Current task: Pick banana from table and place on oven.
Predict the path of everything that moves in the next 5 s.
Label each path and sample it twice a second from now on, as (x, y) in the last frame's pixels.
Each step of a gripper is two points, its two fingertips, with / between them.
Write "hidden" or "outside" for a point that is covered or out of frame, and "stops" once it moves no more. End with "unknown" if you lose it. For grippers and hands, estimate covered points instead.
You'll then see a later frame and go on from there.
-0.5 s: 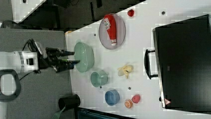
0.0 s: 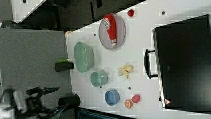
peeled yellow toy banana: (125, 71) (125, 71) (125, 71) (125, 71) (126, 71) (122, 72) (116, 68) (97, 64) (81, 62) (120, 68) (152, 68)
black two-finger gripper: (59, 88)/(67, 106) (81, 80)/(88, 94) (103, 71)/(110, 83) (114, 67)/(121, 78) (118, 65)/(125, 76) (119, 69)/(124, 76) (113, 67)/(117, 72) (94, 63)/(98, 68) (77, 59)/(81, 67) (116, 65)/(120, 73) (146, 66)/(151, 75)

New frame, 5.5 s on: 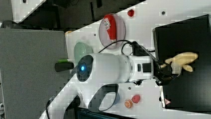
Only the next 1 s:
black two-finger gripper: (171, 64)/(178, 75) (141, 66)/(155, 79) (83, 58)/(95, 73)

